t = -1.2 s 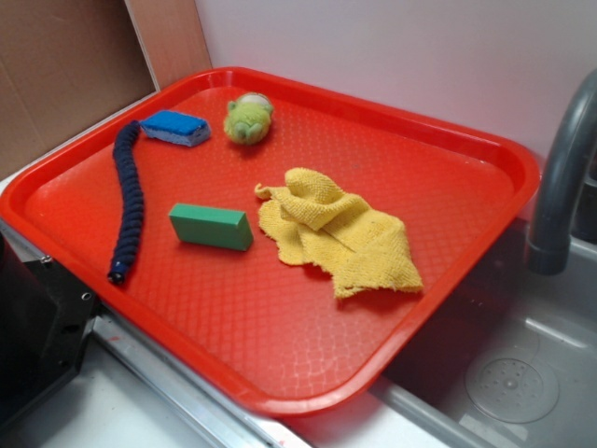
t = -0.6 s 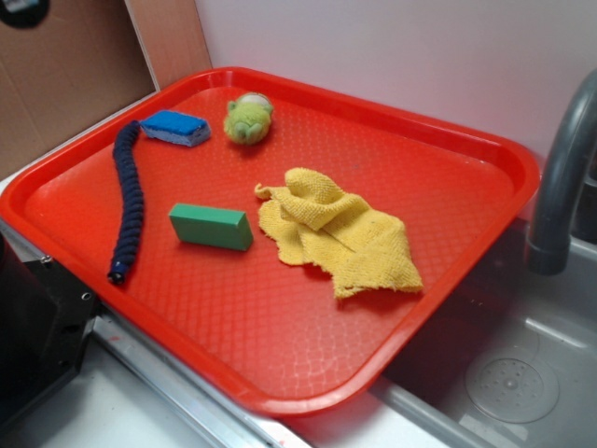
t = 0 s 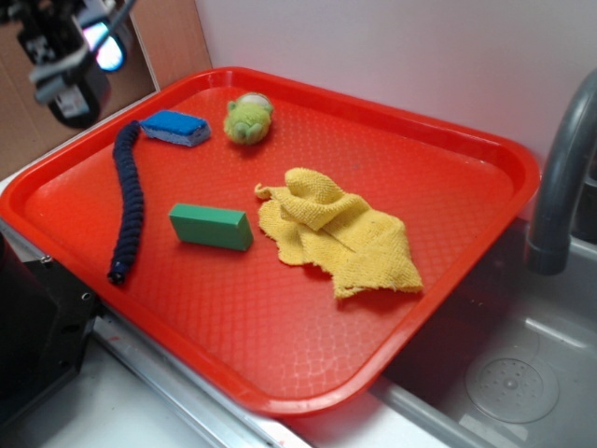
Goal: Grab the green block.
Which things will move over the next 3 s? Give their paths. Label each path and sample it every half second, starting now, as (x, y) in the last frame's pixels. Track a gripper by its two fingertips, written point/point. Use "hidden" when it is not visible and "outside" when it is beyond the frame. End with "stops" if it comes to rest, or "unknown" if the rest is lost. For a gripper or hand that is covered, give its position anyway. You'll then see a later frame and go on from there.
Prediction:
green block: (211, 227) (211, 227) (211, 227) (211, 227) (206, 224) (192, 198) (175, 136)
robot's right gripper: (122, 64)/(110, 103) (184, 121)/(164, 172) (209, 160)/(191, 215) (229, 201)/(214, 257) (236, 224)/(226, 260) (221, 207)/(218, 235) (172, 114)/(189, 130)

